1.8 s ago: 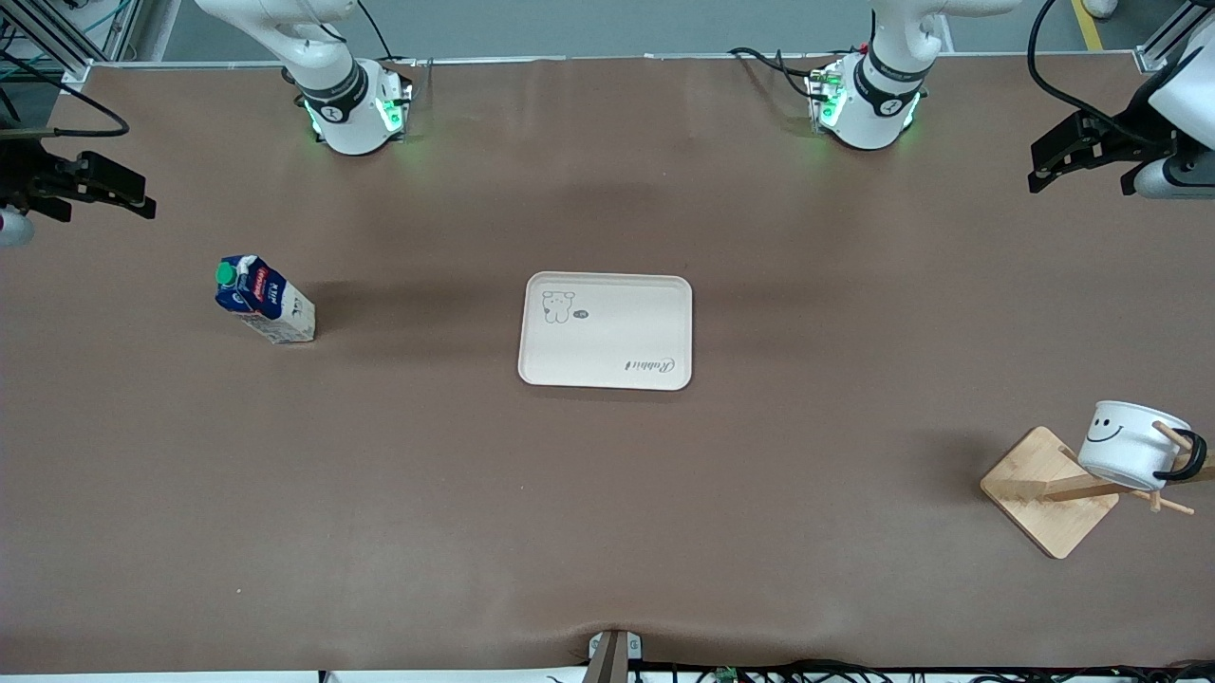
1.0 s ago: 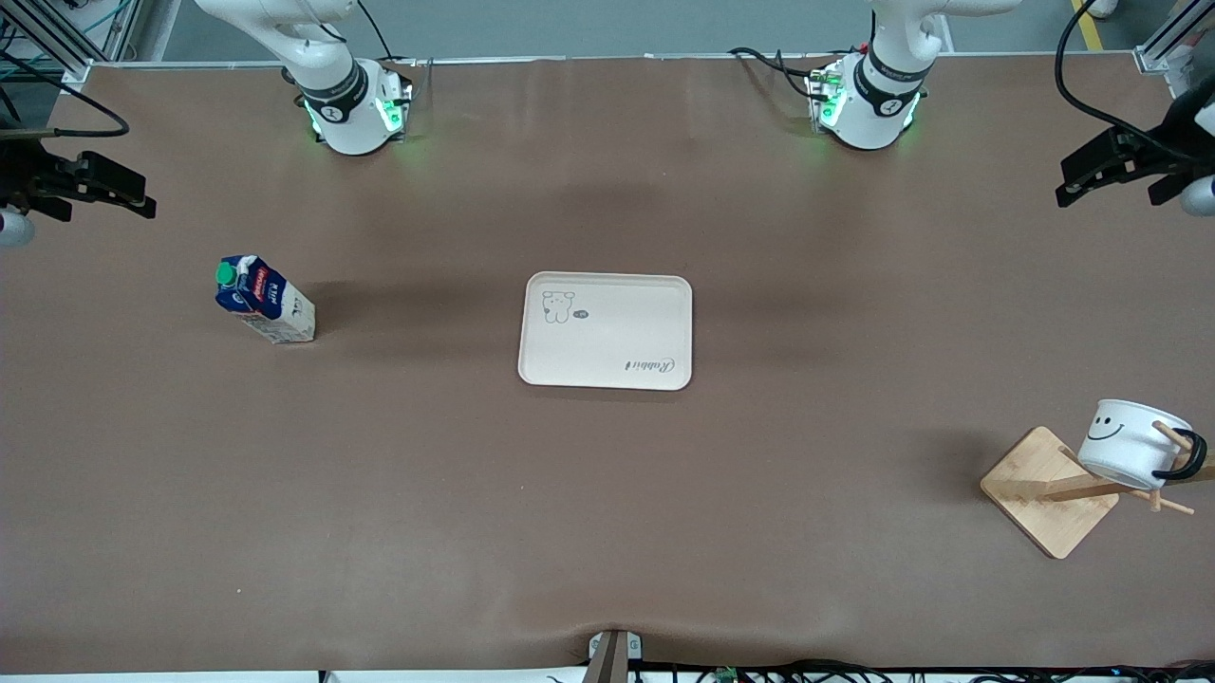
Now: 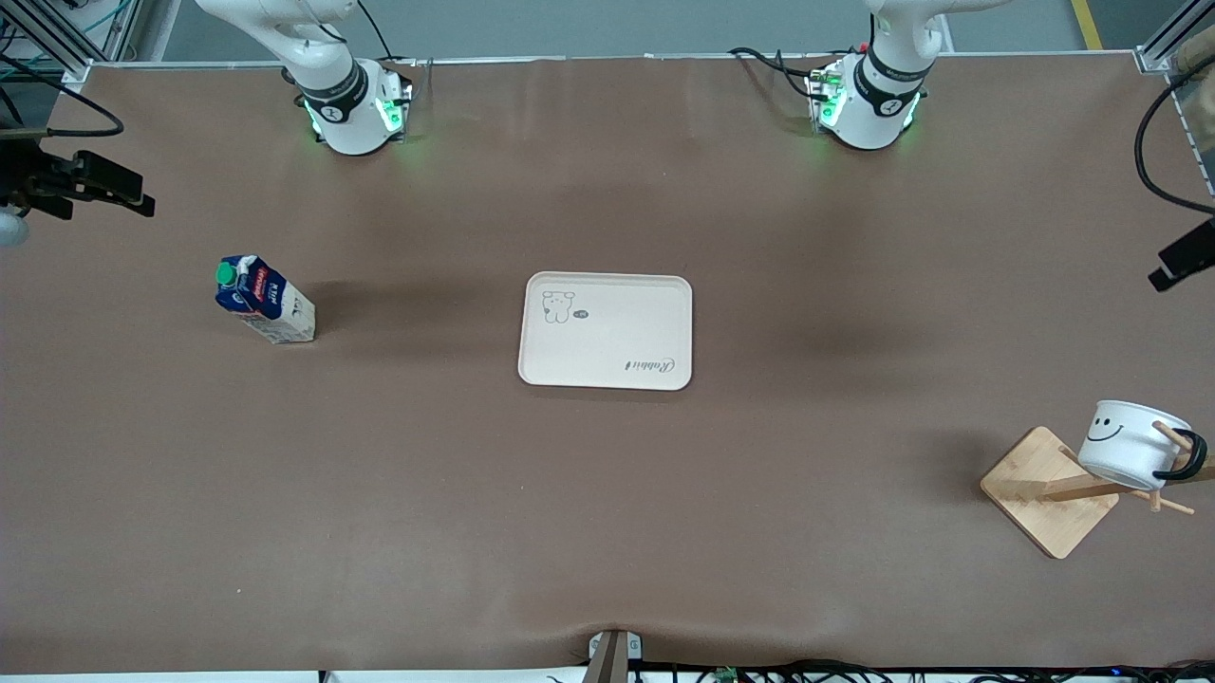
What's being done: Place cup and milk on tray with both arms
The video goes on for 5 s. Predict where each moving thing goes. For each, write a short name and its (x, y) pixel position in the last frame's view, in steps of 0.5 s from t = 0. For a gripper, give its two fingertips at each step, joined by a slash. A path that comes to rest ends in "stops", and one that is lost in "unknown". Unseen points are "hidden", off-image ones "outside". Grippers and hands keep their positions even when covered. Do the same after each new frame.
white smiley mug: (1137, 444) (1137, 444) (1137, 444) (1137, 444) (1137, 444) (1137, 445) (1136, 448) (1136, 450) (1137, 446) (1135, 437) (1100, 419)
robot's left gripper: (1156, 282)/outside (1170, 324)/outside (1164, 347)/outside (1147, 364)/(1190, 344) (1110, 392)/(1153, 372) (1108, 402)/(1150, 381) (1116, 426)/(1154, 407) (1117, 442)/(1144, 429) (1120, 442)/(1134, 435) (1117, 440)/(1121, 438) (1079, 410)/(1083, 408)
robot's right gripper: (74, 212)/(150, 209) (75, 212)/(151, 209) (75, 212)/(151, 209) (76, 212)/(151, 209) (76, 212)/(152, 209) (78, 211)/(153, 208) (79, 210)/(154, 207) (80, 210)/(154, 207) (84, 211)/(156, 207) (91, 215)/(160, 210) (129, 224)/(196, 215)

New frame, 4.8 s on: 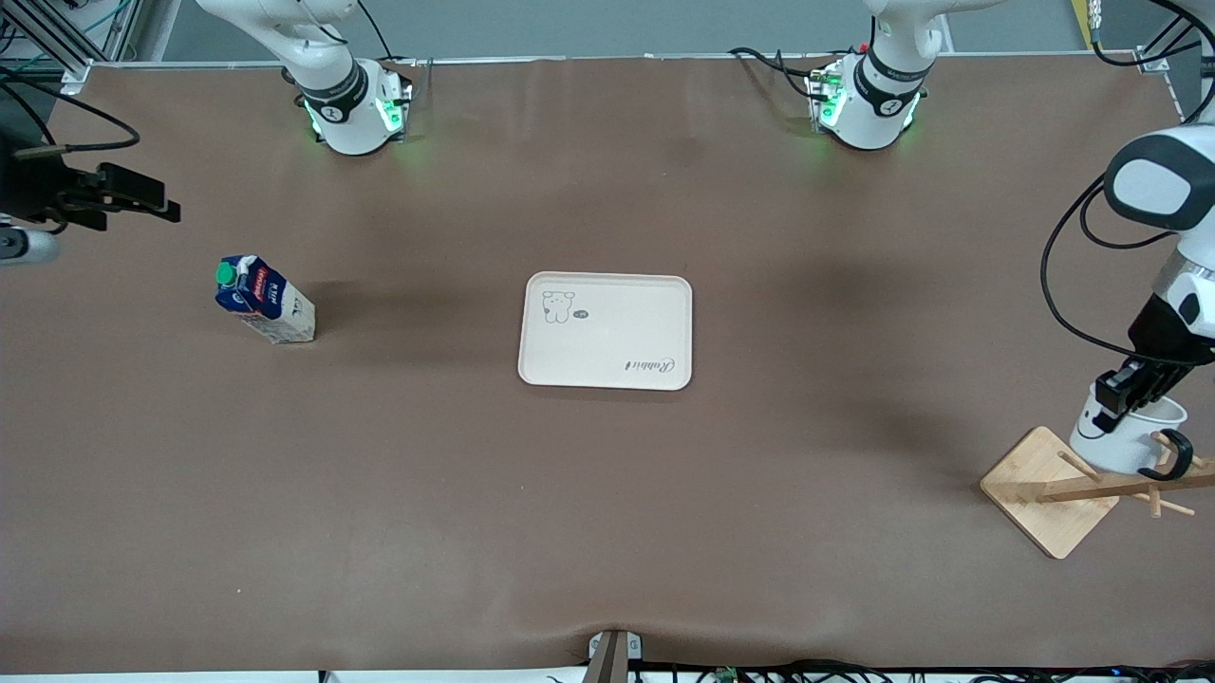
white smiley mug: (1128, 433) (1056, 399) (980, 367) (874, 346) (783, 331) (717, 310) (670, 300) hidden hidden hidden (664, 300)
robot's left gripper: (1104, 428)/(1108, 426) (1051, 388)/(1055, 387) (966, 365)/(970, 364) (858, 347)/(862, 345) (763, 337)/(766, 335) (687, 326)/(690, 323) (647, 312)/(649, 309) (647, 311)/(649, 307) (643, 320)/(652, 307) (641, 352)/(668, 309) (717, 374)/(747, 324)
robot's right gripper: (110, 223)/(178, 214) (145, 239)/(209, 231) (151, 241)/(212, 235) (157, 271)/(218, 268) (170, 277)/(229, 260) (150, 273)/(210, 273) (184, 256)/(244, 271) (188, 279)/(251, 296) (187, 288)/(247, 291) stops

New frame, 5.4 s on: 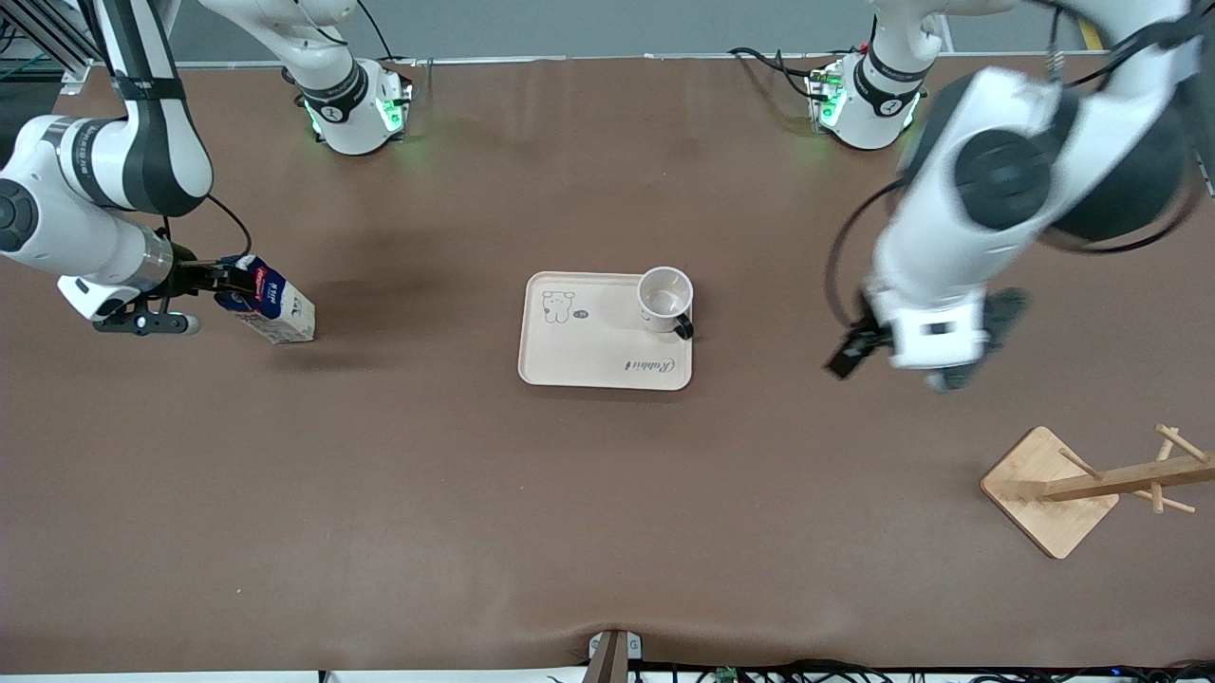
blue and white milk carton: (266, 300) (275, 300) (288, 290) (366, 300) (479, 305) (529, 298) (548, 302) (557, 300) stops
robot's left gripper: (838, 363)/(880, 312) (1003, 321)/(1070, 283) (1083, 281)/(1166, 252) (1099, 258)/(1191, 239) (1102, 247)/(1194, 233) (1068, 202)/(1157, 196) (1035, 179)/(1121, 179) (1042, 180)/(1128, 179) (1044, 180)/(1130, 179) (1045, 179)/(1131, 178) (1035, 189)/(1119, 187)
robot's right gripper: (196, 289)/(250, 290) (221, 286)/(252, 287) (231, 278)/(258, 277) (317, 281)/(347, 281) (443, 275)/(474, 278) (498, 268)/(527, 270) (521, 275)/(548, 277) (531, 275)/(562, 276) (519, 273)/(574, 274) (520, 273)/(575, 274) (465, 193)/(530, 199)

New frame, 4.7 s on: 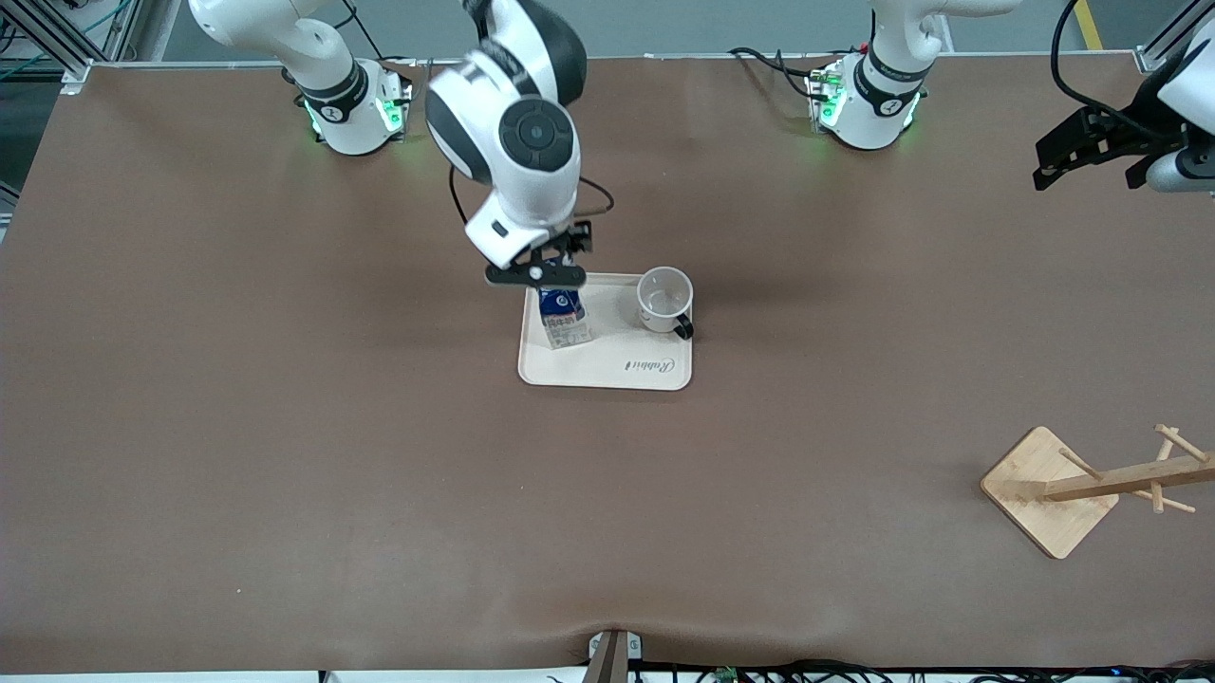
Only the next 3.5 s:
robot's left gripper: (1039, 184)/(1124, 182) (1035, 189)/(1119, 187) (1038, 185)/(1122, 186) (1045, 174)/(1131, 178) (1043, 174)/(1129, 178) (1048, 168)/(1135, 174) (1058, 161)/(1146, 165) (1041, 165)/(1129, 169)
robot's right gripper: (507, 250)/(565, 252) (458, 196)/(526, 203) (382, 258)/(455, 272) (196, 236)/(276, 232) (150, 236)/(223, 218) (114, 246)/(188, 225) (95, 258)/(168, 234) (95, 245)/(173, 221)

